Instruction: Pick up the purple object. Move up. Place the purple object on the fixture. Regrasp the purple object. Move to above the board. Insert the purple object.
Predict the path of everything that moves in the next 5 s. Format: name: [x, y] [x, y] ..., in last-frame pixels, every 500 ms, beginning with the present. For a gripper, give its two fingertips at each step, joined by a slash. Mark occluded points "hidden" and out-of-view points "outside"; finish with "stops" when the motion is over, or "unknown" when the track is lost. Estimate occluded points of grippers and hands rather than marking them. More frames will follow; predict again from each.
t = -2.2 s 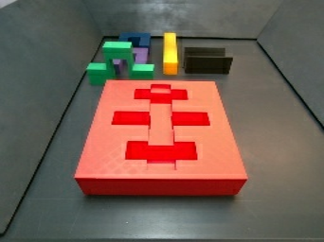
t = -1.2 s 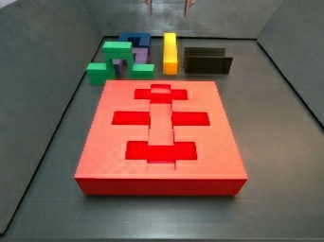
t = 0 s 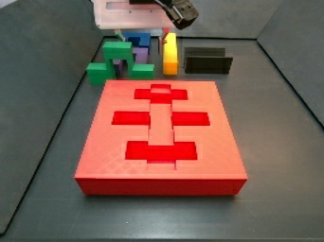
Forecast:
purple U-shaped block: [129, 60] [129, 60] [129, 60] [129, 59] [128, 58] [126, 59] [129, 55] [127, 39] [140, 29] [153, 18] [167, 9]
gripper: [159, 52]/[127, 53] [157, 56]/[126, 57] [157, 63]/[126, 63] [156, 68]/[127, 68] [148, 66]/[134, 66] [145, 68]/[131, 67] [146, 65]/[133, 65] [147, 47]/[133, 48] [149, 43]/[135, 43] [173, 19]/[158, 20] [190, 9]/[174, 10]

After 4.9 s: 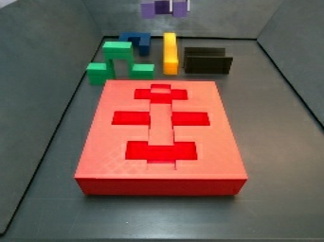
purple U-shaped block: [164, 9] [179, 8] [188, 6] [194, 11] [205, 14] [219, 14] [219, 30] [214, 46] [212, 48] [211, 51] [211, 52]
gripper: [187, 9]/[171, 10] [202, 9]/[186, 10] [211, 6]/[195, 6] [218, 9]/[202, 8] [231, 4]/[215, 3] outside/[231, 1] [244, 26]/[228, 28] [238, 43]/[223, 43] [235, 48]/[221, 49] [244, 49]/[212, 50] [260, 26]/[225, 28]

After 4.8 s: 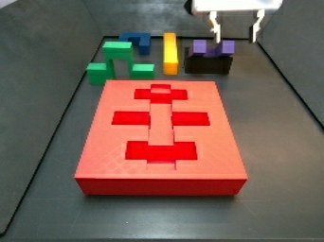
gripper: [252, 40]/[219, 42] [268, 10]/[230, 12] outside outside [264, 9]/[222, 10] [270, 14]/[229, 21] [269, 7]/[229, 14] [259, 16]/[222, 18] [253, 31]/[218, 33] [251, 40]/[218, 43] [246, 47]/[214, 51]

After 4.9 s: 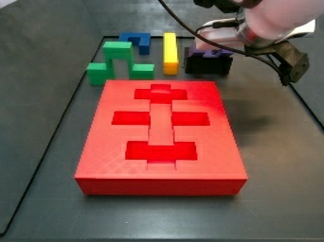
purple U-shaped block: [211, 52] [213, 51] [215, 51] [215, 51] [215, 49] [221, 33] hidden hidden hidden hidden hidden
gripper: [246, 47]/[214, 51] [245, 49]/[213, 51] [236, 49]/[222, 50] [235, 50]/[221, 51] [236, 49]/[222, 49] [243, 33]/[228, 34] outside outside outside outside outside

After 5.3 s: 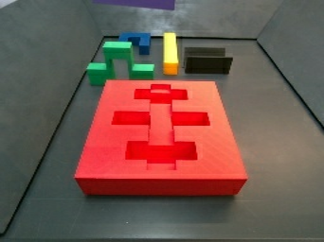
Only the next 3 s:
purple U-shaped block: [134, 1] [153, 19] [172, 37] [184, 77] [178, 116] [175, 124] [161, 130]
gripper: outside outside [221, 9]/[188, 9] [230, 65]/[197, 66] [223, 106]/[192, 107] [217, 116]/[188, 116] [201, 120]/[173, 120]

